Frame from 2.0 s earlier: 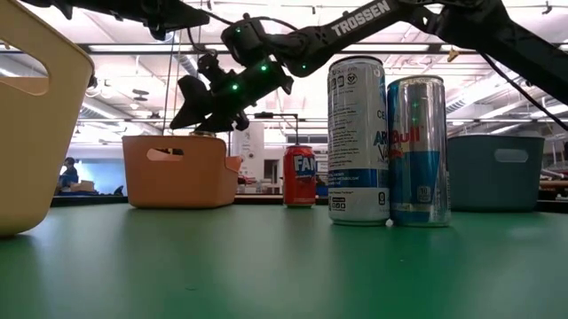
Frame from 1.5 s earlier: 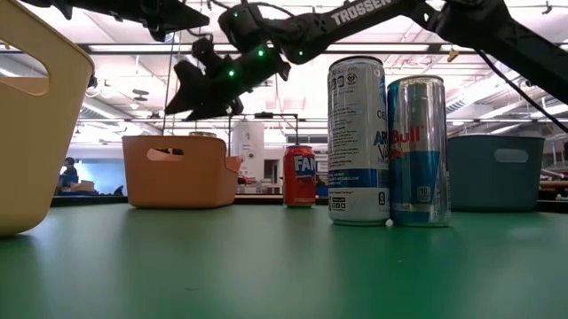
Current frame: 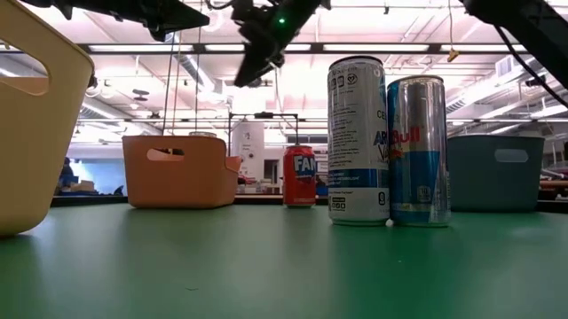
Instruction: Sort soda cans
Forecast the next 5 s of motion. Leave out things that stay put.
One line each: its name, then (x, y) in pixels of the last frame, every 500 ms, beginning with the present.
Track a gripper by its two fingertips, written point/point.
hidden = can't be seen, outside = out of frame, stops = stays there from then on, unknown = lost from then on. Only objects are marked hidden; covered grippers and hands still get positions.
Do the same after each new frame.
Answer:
robot's left gripper: (210, 22)/(210, 22) (209, 25)/(209, 25) (209, 26)/(209, 26) (221, 46)/(221, 46) (232, 46)/(232, 46) (234, 37)/(234, 37) (232, 46)/(232, 46) (232, 46)/(232, 46) (233, 43)/(233, 43) (233, 47)/(233, 46) (236, 21)/(236, 21)
robot's right gripper: (239, 84)/(241, 84) (262, 120)/(262, 120) (288, 105)/(288, 105) (319, 117)/(319, 117) (315, 109)/(317, 110) (313, 103)/(314, 104) (315, 106)/(317, 106) (317, 108)/(319, 108) (317, 108)/(319, 108) (308, 97)/(311, 99) (297, 72)/(299, 76)

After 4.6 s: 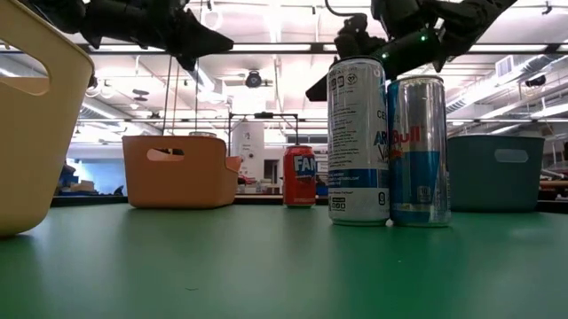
white Celsius can: (358, 141) (358, 141) (358, 141) (358, 141) (358, 141) (358, 141) (353, 124) (348, 102) (343, 81) (387, 97) (432, 113)
robot's left gripper: (233, 44)/(233, 44) (234, 23)/(234, 23) (222, 44)/(222, 44) (221, 49)/(221, 49) (221, 56)/(221, 56) stops
robot's right gripper: (306, 94)/(309, 97) (295, 66)/(297, 70) (305, 45)/(307, 51) (310, 36)/(313, 44) (329, 14)/(325, 38) (353, 6)/(345, 49) (355, 42)/(348, 77) (345, 87)/(340, 109) (331, 40)/(330, 57) (376, 36)/(382, 41) (416, 87)/(428, 88)

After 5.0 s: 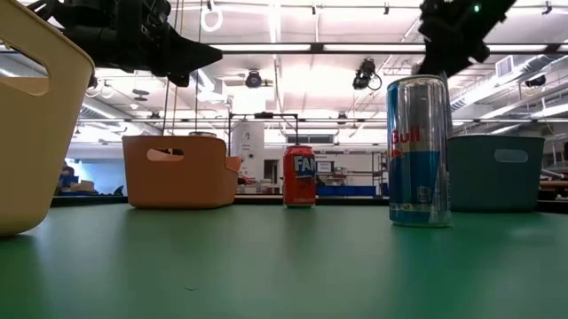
robot's left gripper: (222, 54)/(222, 53) (223, 55)/(223, 54) (223, 56)/(223, 56) (223, 55)/(223, 55) (223, 55)/(223, 55) (223, 55)/(223, 54) (223, 56)/(223, 56) (223, 56)/(223, 56) (222, 65)/(222, 65) stops
robot's right gripper: (416, 87)/(428, 88) (428, 114)/(441, 113) (432, 130)/(446, 128) (418, 143)/(434, 143) (413, 147)/(431, 149) (405, 141)/(432, 144) (393, 107)/(416, 111) (362, 64)/(376, 79) (387, 16)/(373, 45) outside/(381, 23) outside/(463, 10)

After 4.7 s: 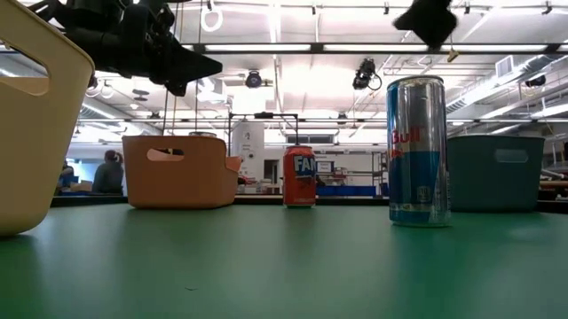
Red Bull can: (418, 152) (418, 152) (418, 152) (418, 152) (415, 150) (411, 149) (397, 155) (397, 155) (397, 155) (353, 124) (270, 63)
robot's left gripper: (222, 66)/(222, 66) (222, 67)/(222, 67) (221, 71)/(221, 71) (226, 57)/(226, 56) (226, 58)/(226, 58) (226, 58)/(226, 58) (226, 59)/(226, 59) (226, 59)/(225, 59) (225, 62)/(225, 62) (227, 64)/(227, 64) (209, 50)/(209, 50)
robot's right gripper: outside/(402, 23) outside/(517, 2) outside/(516, 40) (413, 62)/(404, 89) (411, 86)/(397, 112) (412, 97)/(394, 118) (395, 88)/(382, 109) (394, 66)/(380, 98) (400, 117)/(384, 134) (350, 99)/(347, 107) (268, 45)/(275, 52)

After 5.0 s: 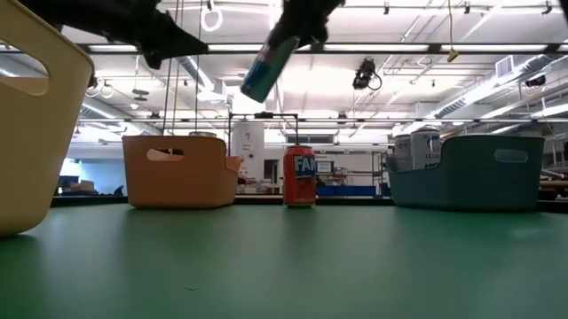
Red Bull can: (270, 63) (247, 107) (236, 136) (231, 133) (232, 134) (233, 138) (232, 145) (238, 149) (244, 157) (236, 167) (234, 169)
orange basket: (181, 172) (181, 172) (183, 171) (182, 172) (183, 172) (186, 172) (192, 172) (206, 172) (219, 172) stops
silver-topped can: (202, 168) (202, 168) (204, 168) (202, 168) (201, 168) (195, 167) (197, 167) (205, 167) (214, 167) stops
robot's left gripper: (209, 50)/(209, 50) (196, 63)/(196, 63) (195, 71)/(195, 71) (193, 76)/(194, 75) (195, 80)/(195, 80) (196, 86)/(196, 86) (167, 112)/(167, 112) (161, 125)/(161, 125) (176, 129)/(176, 129) stops
robot's right gripper: (268, 45)/(275, 52) (240, 92)/(248, 96) (231, 120)/(239, 124) (226, 115)/(234, 120) (228, 118)/(237, 124) (226, 118)/(234, 124) (226, 132)/(233, 138) (226, 129)/(233, 134) (238, 139)/(244, 143) stops

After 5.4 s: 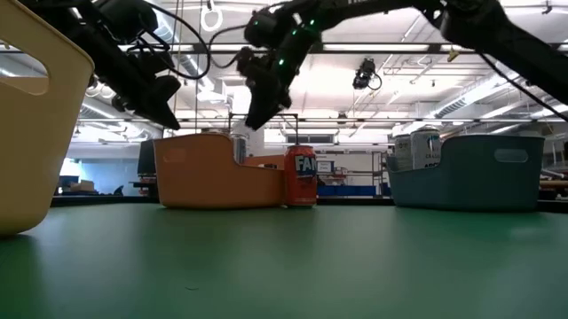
red Fanta can: (300, 176) (300, 176) (300, 176) (300, 176) (307, 169) (275, 162) (254, 159) (249, 158) (253, 158) (268, 160) (268, 160)
robot's left gripper: (179, 128)/(179, 128) (195, 100)/(195, 100) (193, 101)/(193, 101) (193, 101)/(193, 101) (193, 101)/(193, 101) (194, 101)/(194, 101) (202, 86)/(202, 86) (202, 85)/(202, 85) stops
robot's right gripper: (247, 122)/(253, 125) (299, 103)/(302, 109) (295, 144)/(299, 148) (298, 163)/(302, 165) (306, 148)/(305, 156) (284, 136)/(273, 150) (259, 132)/(252, 145) (263, 135)/(256, 153) (265, 125)/(259, 140) (255, 125)/(247, 142) (244, 94)/(235, 113)

